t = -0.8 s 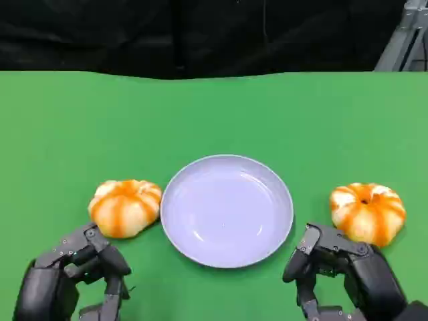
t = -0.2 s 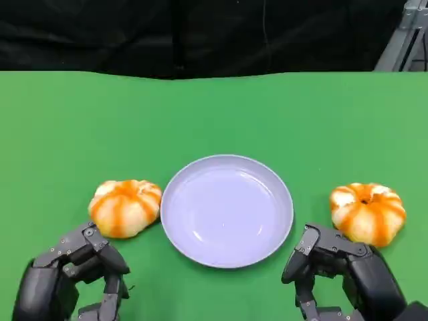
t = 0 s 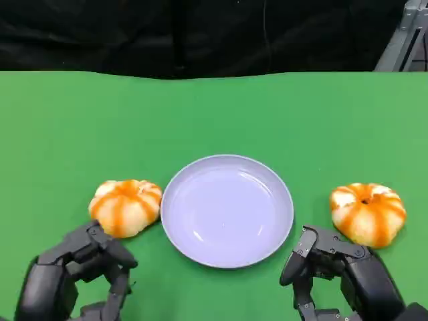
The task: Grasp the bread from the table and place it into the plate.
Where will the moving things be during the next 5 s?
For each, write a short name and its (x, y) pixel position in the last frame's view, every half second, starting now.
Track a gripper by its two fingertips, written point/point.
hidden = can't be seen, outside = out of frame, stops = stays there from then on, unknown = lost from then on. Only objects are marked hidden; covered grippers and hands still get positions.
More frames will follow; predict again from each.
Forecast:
orange-striped round bread: (125, 208) (125, 208) (125, 208) (125, 208) (126, 207) (128, 207) (128, 206) (118, 187) (115, 168) (160, 155) (193, 169)
left gripper: (122, 270)/(134, 264) (132, 270)/(137, 216) (133, 252)/(136, 185) (126, 238)/(137, 183) (124, 233)/(143, 187) (125, 226)/(148, 187) (125, 226)/(148, 187) (124, 209)/(137, 174) (124, 192)/(132, 159) (166, 185)/(176, 149) (197, 198)/(209, 161)
right gripper: (302, 277)/(283, 283) (300, 278)/(281, 284) (300, 280)/(281, 286) (300, 283)/(280, 289) (299, 285)/(280, 291) (299, 287)/(280, 293) (299, 287)/(280, 293) (298, 286)/(278, 292) (297, 286)/(278, 291) (296, 286)/(277, 291) (294, 288)/(276, 294)

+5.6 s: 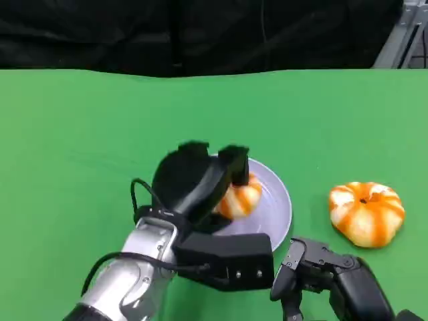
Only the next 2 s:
orange-striped round bread: (225, 195) (224, 215) (222, 221) stops
left gripper: (227, 220)/(242, 183) (217, 234)/(244, 204) (231, 224)/(241, 149) (194, 229)/(210, 175) (157, 235)/(180, 201)

